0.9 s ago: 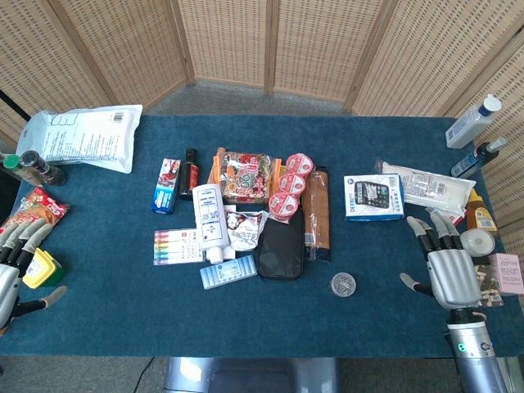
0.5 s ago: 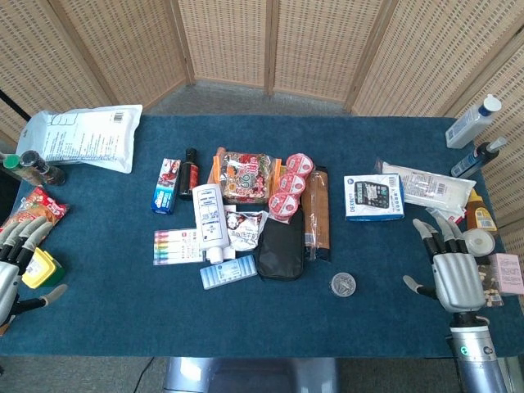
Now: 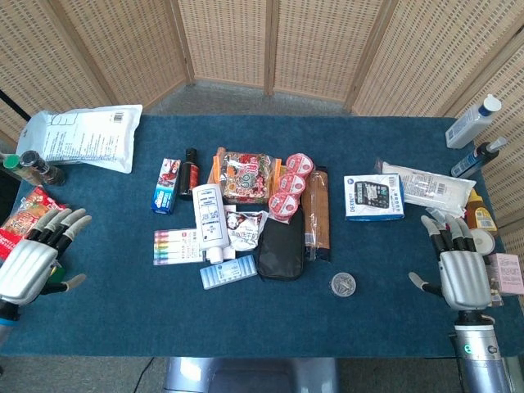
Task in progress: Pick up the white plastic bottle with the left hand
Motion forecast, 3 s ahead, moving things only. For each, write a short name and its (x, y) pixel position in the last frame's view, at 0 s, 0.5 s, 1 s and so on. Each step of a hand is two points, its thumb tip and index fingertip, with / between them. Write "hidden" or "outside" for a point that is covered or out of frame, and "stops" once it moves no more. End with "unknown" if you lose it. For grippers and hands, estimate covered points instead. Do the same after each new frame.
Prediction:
white plastic bottle: (210, 222) (210, 222) (210, 222) (210, 222) (212, 221) (208, 218) (197, 201)
left robot hand: (85, 276)/(91, 217) (128, 254)/(145, 205) (163, 246)/(189, 205) (185, 240)/(215, 204) (200, 237)/(226, 201) (198, 229)/(216, 201) (189, 215)/(192, 185)
right robot hand: (410, 273)/(423, 217) (426, 276)/(445, 218) (436, 275)/(458, 218) (446, 278)/(474, 220) (455, 280)/(486, 222) (454, 280)/(488, 221) (450, 277)/(483, 220)

